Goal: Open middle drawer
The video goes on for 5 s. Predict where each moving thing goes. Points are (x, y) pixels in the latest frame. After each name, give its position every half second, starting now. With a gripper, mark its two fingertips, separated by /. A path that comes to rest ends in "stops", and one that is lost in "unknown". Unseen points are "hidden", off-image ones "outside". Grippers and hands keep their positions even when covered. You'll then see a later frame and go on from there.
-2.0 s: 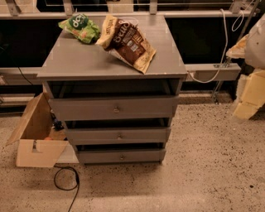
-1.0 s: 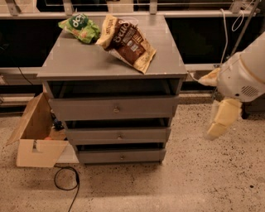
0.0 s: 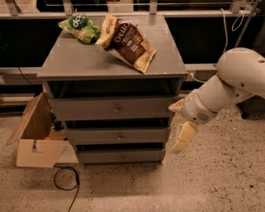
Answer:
robot gripper with yellow fingers: (169, 108)/(173, 152) (165, 118)/(168, 160) (159, 129)/(161, 168) (154, 127)/(155, 165) (149, 126)/(151, 163) (145, 125)/(148, 161) (140, 124)/(146, 159) (137, 123)/(142, 157) (136, 125)/(140, 152) (135, 128)/(138, 147) (134, 131)/(136, 142)

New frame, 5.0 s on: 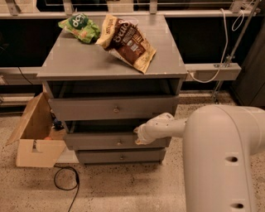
gray wooden drawer with knob: (118, 135) (117, 137) (117, 137) (117, 137) (117, 137) (117, 137) (117, 137) (117, 140) (117, 143) (117, 145) (116, 146)
robot gripper with yellow fingers: (134, 131)/(136, 142) (134, 136)/(136, 144) (134, 137)/(136, 144) (134, 137)/(136, 144) (135, 130)/(140, 154) (133, 127)/(141, 160) (133, 132)/(141, 161) (137, 140)/(142, 158) (141, 149)/(144, 159) (144, 154)/(146, 162) (145, 155)/(146, 164)

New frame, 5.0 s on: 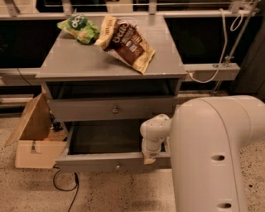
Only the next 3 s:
robot gripper with yellow fingers: (145, 155)/(146, 164) (144, 156)/(146, 165) (145, 157)/(147, 166) (145, 158)/(147, 167) (146, 159)/(147, 169) stops

